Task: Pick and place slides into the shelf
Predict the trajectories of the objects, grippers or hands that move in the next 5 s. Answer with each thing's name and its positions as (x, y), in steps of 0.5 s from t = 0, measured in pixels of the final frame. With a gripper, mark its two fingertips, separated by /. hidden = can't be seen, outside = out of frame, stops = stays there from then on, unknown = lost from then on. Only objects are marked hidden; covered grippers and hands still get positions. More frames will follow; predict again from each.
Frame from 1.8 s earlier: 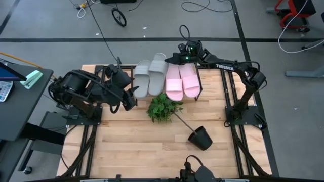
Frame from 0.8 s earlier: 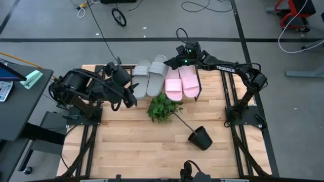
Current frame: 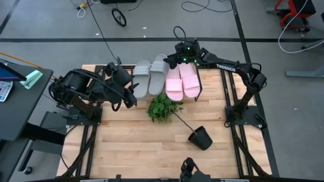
gray slide: (158, 75) (158, 76) (158, 76) (158, 76) (158, 76) (158, 76) (158, 75) (156, 73) (153, 74) (151, 73) (151, 71)
gray slide: (141, 79) (141, 79) (141, 79) (141, 79) (141, 79) (141, 79) (141, 79) (141, 78) (136, 80) stops
pink slide: (189, 79) (189, 79) (189, 79) (189, 79) (189, 79) (189, 79) (189, 79) (189, 78) (184, 78) stops
black shoe rack: (167, 83) (167, 83) (167, 83) (167, 83) (167, 83) (167, 83) (167, 83) (166, 83) (161, 83) stops
robot's left gripper: (135, 76)/(139, 83) (135, 76)/(139, 83) (139, 69)/(143, 77) (160, 73)/(159, 79) (160, 67)/(160, 72) (161, 66)/(161, 71) (161, 67)/(161, 72) (159, 68)/(159, 68) (154, 71)/(154, 71) (150, 67)/(150, 67) (149, 67)/(149, 67)
robot's right gripper: (163, 59)/(167, 56) (163, 63)/(167, 59) (167, 60)/(170, 56) (189, 86)/(189, 80) (200, 107)/(201, 101) (203, 113)/(204, 107) stops

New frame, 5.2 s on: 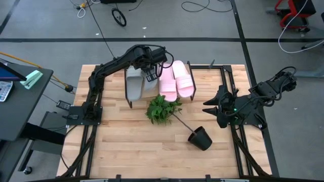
gray slide: (150, 71) (150, 72) (150, 73) (148, 71) (144, 67) (146, 68) (147, 71) (148, 73) (150, 74) (152, 75) (153, 76)
robot's left gripper: (148, 65)/(148, 66) (150, 69)/(150, 69) (151, 69)/(151, 70) (149, 65)/(149, 66) (146, 59)/(146, 60) (147, 60)/(147, 61) (150, 65)/(150, 65) (152, 71)/(152, 71) (154, 74)/(154, 76) (155, 72)/(156, 77) (150, 66)/(153, 72)

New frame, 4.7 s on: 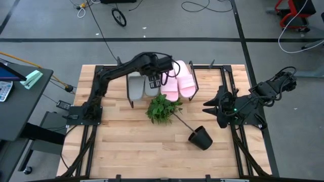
robot's left gripper: (154, 69)/(155, 75) (149, 67)/(152, 73) (153, 82)/(155, 87) (152, 99)/(152, 99) (139, 99)/(139, 99) (133, 100)/(133, 100) (130, 101)/(130, 101) (130, 107)/(130, 107) (125, 103)/(125, 103) stops
robot's right gripper: (203, 111)/(203, 106) (203, 103)/(205, 98) (214, 97)/(214, 96) (217, 98)/(217, 98) (213, 103)/(213, 103) (212, 101)/(212, 101) (211, 99)/(211, 99) (212, 99)/(212, 99) (212, 100)/(212, 100) (212, 100)/(212, 100) (207, 106)/(207, 106)

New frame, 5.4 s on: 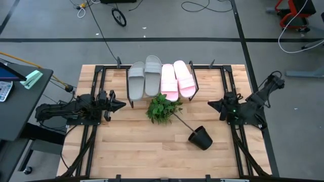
robot's right gripper: (208, 103)/(208, 103) (204, 103)/(204, 103) (204, 98)/(204, 98) (203, 98)/(203, 98) (203, 105)/(203, 105) stops

